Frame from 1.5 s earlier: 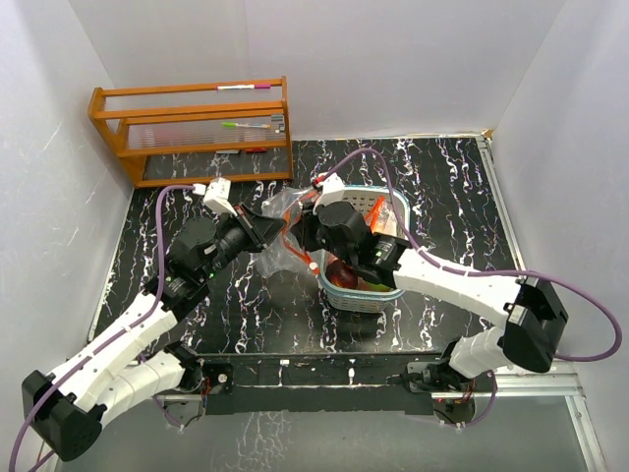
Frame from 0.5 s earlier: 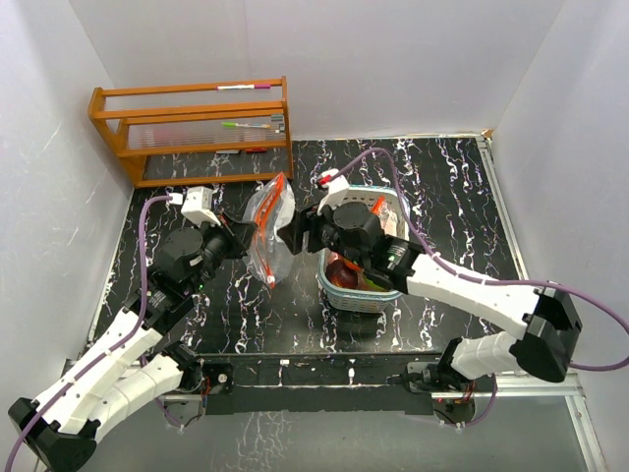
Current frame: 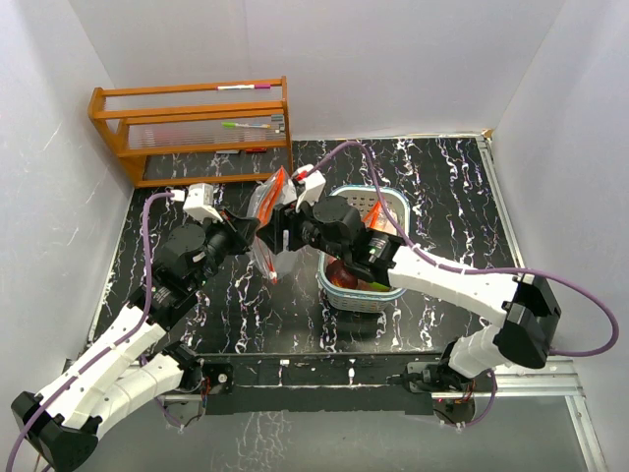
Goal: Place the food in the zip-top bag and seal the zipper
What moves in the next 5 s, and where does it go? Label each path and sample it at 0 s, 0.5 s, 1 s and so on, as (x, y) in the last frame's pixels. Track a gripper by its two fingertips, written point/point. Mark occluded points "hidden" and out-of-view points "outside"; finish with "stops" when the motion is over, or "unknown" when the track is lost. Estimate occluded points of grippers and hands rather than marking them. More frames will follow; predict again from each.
clear zip-top bag with orange zipper: (272, 225) (270, 225) (269, 224) (281, 223) (283, 225) (292, 228) (296, 230) (293, 228) (287, 218) (293, 227) (294, 237)
robot's left gripper: (258, 219)/(260, 219) (261, 218)/(262, 218) (262, 218)/(263, 217) (238, 232)/(240, 232) (236, 236)/(238, 236) (265, 225)/(282, 225) (271, 230)/(294, 230) (275, 233)/(276, 233) (252, 217)/(253, 217) (259, 232)/(262, 233) (268, 227)/(295, 245)
robot's right gripper: (257, 232)/(277, 222) (258, 237)/(277, 229) (275, 234)/(280, 232) (322, 225)/(325, 225) (332, 231)/(334, 231) (312, 231)/(314, 230) (309, 232)/(311, 232) (311, 230)/(313, 229) (334, 227)/(336, 227) (344, 232)/(346, 232) (316, 235)/(318, 234)

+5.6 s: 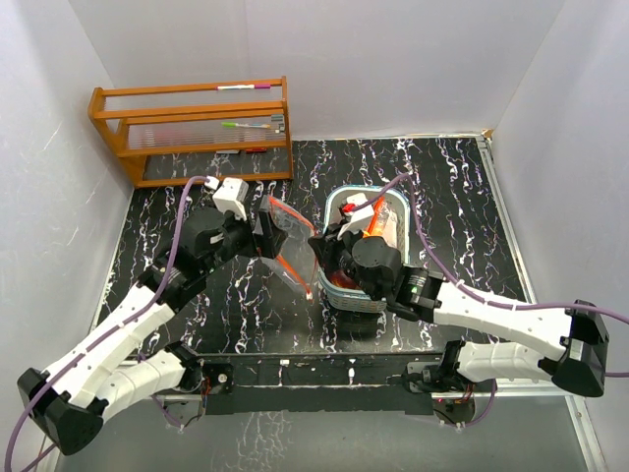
clear zip-top bag with orange zipper: (289, 246) (290, 246) (292, 241) (293, 241) (267, 245) (268, 248) (269, 252) stops
orange persimmon-like fruit: hidden hidden hidden (355, 258) (358, 259) (360, 258) (354, 252) (315, 244) (290, 249) (276, 258) (260, 272)
robot's left gripper: (254, 226)/(287, 232) (269, 232)/(278, 233) (261, 222)/(262, 223) (260, 222)/(261, 222) (250, 221)/(252, 221) (253, 225)/(255, 226) (256, 229)/(258, 229) (260, 231)/(261, 231) stops
robot's right gripper: (309, 238)/(311, 237) (311, 235)/(312, 235) (332, 238)/(334, 237) (344, 243)/(353, 242) (332, 246)/(366, 238) (343, 251)/(382, 249) (353, 245)/(371, 244) (319, 233)/(337, 226) (276, 254)/(292, 243) (275, 242)/(301, 231) (317, 240)/(350, 236)

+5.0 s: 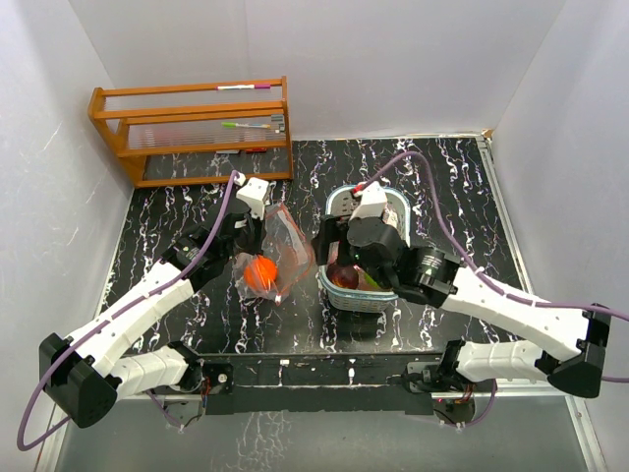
green apple: (379, 275) (379, 275) (379, 276) (375, 269) (369, 257) (336, 240) (298, 239) (284, 249) (268, 270) (265, 275) (264, 276)
robot's right gripper: (313, 240)/(346, 235) (349, 256)/(387, 256) (357, 262)/(395, 261) (360, 267)/(392, 266) (362, 266)/(390, 265) (329, 226)/(355, 221) (277, 234)/(297, 225) (265, 240)/(292, 230) (272, 234)/(304, 223) (329, 231)/(367, 230) (341, 247)/(377, 247)

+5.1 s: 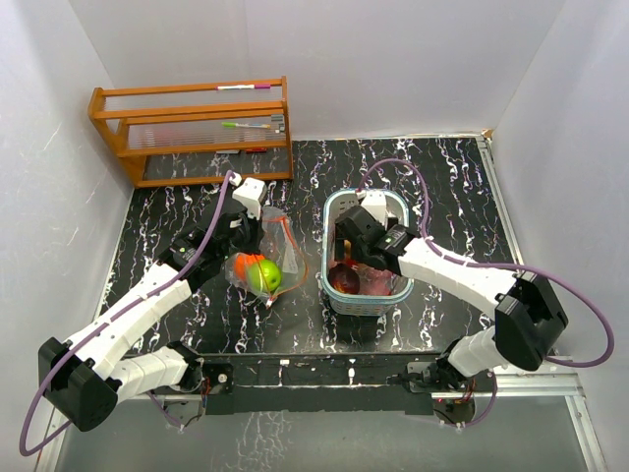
clear zip-top bag with orange zipper: (266, 256) (266, 256) (266, 256) (269, 255) (276, 253) (289, 254) (291, 262) stops
orange persimmon-like fruit: (250, 266) (250, 266) (249, 266) (253, 267) (263, 268) (281, 269) stops
green apple: (263, 276) (263, 276) (263, 276) (269, 274) (282, 271) (297, 272) (291, 282) stops
yellow-orange peach: (355, 249) (358, 244) (312, 243) (285, 249) (287, 249) (298, 251) (293, 261) stops
dark red apple: (344, 279) (344, 279) (344, 279) (344, 279) (344, 279) (344, 279) (344, 279) (344, 279) (345, 279) (356, 268) (345, 252)
robot's left gripper: (262, 232)/(263, 232) (261, 231)/(263, 232) (261, 231)/(262, 232) (260, 231)/(262, 232) (270, 234)/(271, 235) (282, 242)/(283, 242) stops
robot's right gripper: (344, 250)/(380, 250) (345, 243)/(375, 244) (308, 242)/(333, 230) (266, 267)/(292, 250) (275, 248)/(306, 237) (287, 238)/(324, 227) (319, 253)/(357, 245) (336, 278)/(372, 273) (333, 278)/(355, 275) (350, 267)/(371, 266) (338, 244)/(358, 239)

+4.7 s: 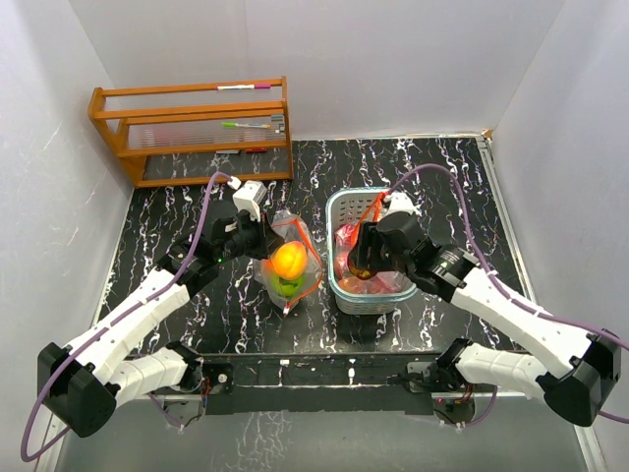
clear zip-top bag with orange zipper: (289, 262) (290, 263) (292, 253) (297, 250) (296, 250) (295, 249) (294, 247) (299, 243) (301, 238) (292, 231) (288, 228)
orange persimmon-like fruit: (282, 269) (282, 269) (285, 266) (282, 270) (281, 266) (281, 263) (282, 262) (291, 264) (298, 263) (297, 257) (297, 257)
green apple: (287, 280) (287, 281) (293, 275) (303, 271) (298, 271) (295, 270) (295, 269) (299, 271) (301, 270) (294, 263) (293, 258)
yellow-orange peach: (290, 260) (291, 262) (295, 250) (299, 240) (298, 239) (298, 238) (298, 236) (304, 235) (307, 234) (299, 231) (294, 227)
dark red apple: (364, 262) (332, 246) (299, 262) (313, 246) (306, 247) (303, 247) (301, 246) (305, 242) (304, 236) (291, 229) (284, 229)
robot's left gripper: (283, 239)/(284, 240) (286, 241)/(287, 241) (292, 230)/(293, 231) (296, 234)/(297, 234) (294, 232)/(295, 232) (293, 231)/(294, 231) (292, 229)/(293, 229) (280, 226)/(308, 233) (259, 240)/(283, 258) (261, 253)/(284, 262) (273, 256)/(294, 264)
robot's right gripper: (353, 254)/(376, 253) (325, 245)/(341, 236) (292, 262)/(307, 250) (304, 238)/(325, 234) (296, 235)/(326, 227) (314, 242)/(341, 236) (328, 247)/(330, 246) (323, 235)/(324, 235) (312, 224)/(314, 224) (299, 209)/(301, 209) (292, 199)/(293, 199)

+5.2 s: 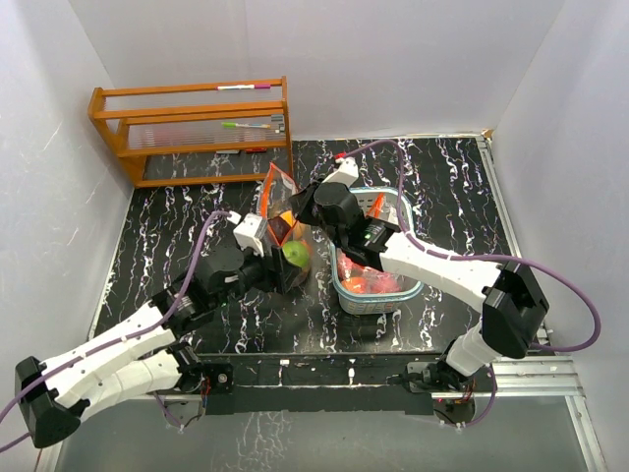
clear zip-top bag with orange zipper: (287, 227) (288, 226) (287, 229) (286, 246) (286, 268) (280, 280) (275, 288) (275, 289) (274, 287) (280, 277) (280, 276)
orange persimmon-like fruit: (297, 257) (298, 259) (294, 262) (273, 283) (269, 302) (260, 307) (258, 310) (257, 311) (254, 308) (259, 294) (258, 296)
green apple: (293, 256) (291, 258) (287, 259) (267, 270) (266, 288) (256, 297) (253, 301) (251, 301) (247, 295) (252, 280) (252, 280)
yellow-orange peach: (292, 225) (301, 229) (299, 231) (298, 256) (300, 279) (295, 285) (294, 291) (293, 292) (292, 292) (299, 284) (298, 286)
dark red apple: (281, 229) (280, 228) (278, 231) (280, 244) (283, 264) (279, 272) (277, 278) (276, 280) (275, 280) (282, 272) (281, 273)
robot's left gripper: (279, 260)/(299, 267) (268, 248)/(286, 249) (275, 249)/(278, 249) (267, 240)/(270, 241) (267, 259)/(270, 261) (260, 276)/(262, 279) (255, 279)/(257, 282) (254, 279)/(256, 282) (249, 276)/(252, 280) (229, 252)/(250, 272) (243, 245)/(262, 262)
robot's right gripper: (291, 198)/(293, 198) (292, 199)/(293, 199) (294, 205)/(295, 206) (302, 217)/(315, 218) (323, 250)/(347, 220) (293, 275)/(303, 236) (277, 284)/(276, 242) (261, 294)/(256, 261) (253, 268)/(253, 266) (265, 251)/(266, 249) (268, 251)/(269, 249)

